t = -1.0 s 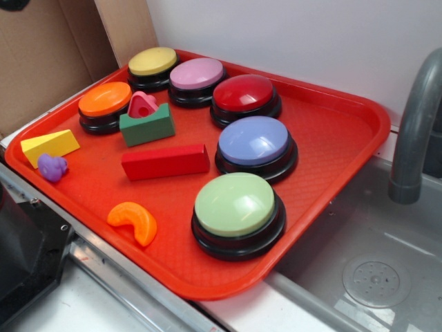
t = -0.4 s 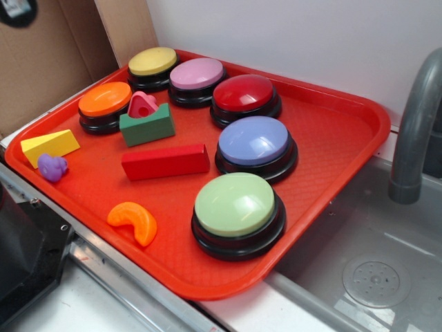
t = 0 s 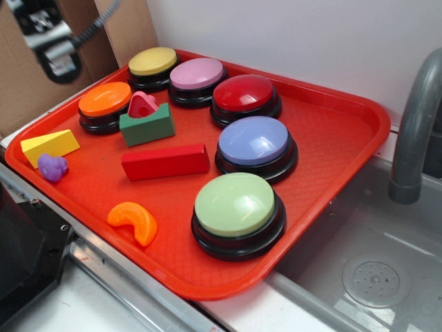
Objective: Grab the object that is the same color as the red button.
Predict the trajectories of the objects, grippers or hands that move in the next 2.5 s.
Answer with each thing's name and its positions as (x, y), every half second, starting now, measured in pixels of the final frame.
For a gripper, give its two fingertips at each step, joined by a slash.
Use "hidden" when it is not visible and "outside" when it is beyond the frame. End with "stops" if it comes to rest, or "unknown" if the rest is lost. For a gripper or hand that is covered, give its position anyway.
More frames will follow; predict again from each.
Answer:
red rectangular block: (166, 162) (166, 162) (166, 162) (166, 164) (166, 166) (135, 118)
robot's right gripper: (58, 46)/(75, 70) (119, 103)/(131, 132) (156, 139)/(169, 172) (171, 157)/(182, 184) (170, 164)/(177, 181) (140, 127)/(152, 140)

